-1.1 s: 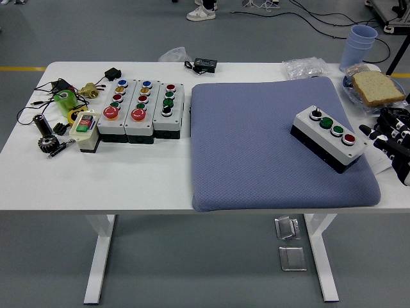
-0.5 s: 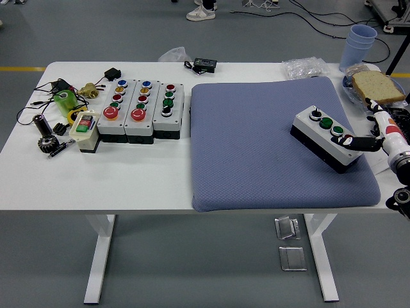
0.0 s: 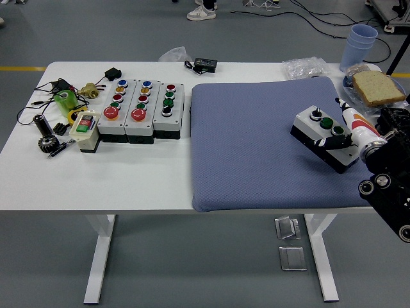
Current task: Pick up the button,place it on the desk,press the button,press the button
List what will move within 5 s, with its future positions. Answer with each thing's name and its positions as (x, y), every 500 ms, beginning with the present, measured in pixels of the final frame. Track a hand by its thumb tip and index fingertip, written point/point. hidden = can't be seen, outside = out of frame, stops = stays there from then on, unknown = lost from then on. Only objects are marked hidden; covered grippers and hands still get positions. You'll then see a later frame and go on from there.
grey four-button control box: (328, 139) (328, 139) (332, 137) (313, 127) (276, 146) (274, 158) (280, 159) stops
white and black robot hand: (315, 143)/(336, 99) (307, 146)/(332, 108) (318, 150)/(339, 115) (304, 144)/(319, 105) (272, 166)/(269, 124) (273, 177)/(264, 136) (279, 175)/(269, 132) (282, 166)/(276, 114) (292, 141)/(297, 92) (324, 145)/(317, 134) (321, 146)/(312, 142)

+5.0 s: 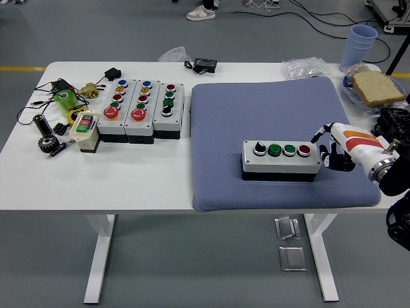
white and black robot hand: (321, 146)/(312, 142) (316, 153)/(307, 149) (312, 154)/(303, 151) (299, 148)/(290, 144) (298, 150)/(289, 146) (316, 120)/(307, 113) (370, 84)/(367, 73) outside outside outside outside

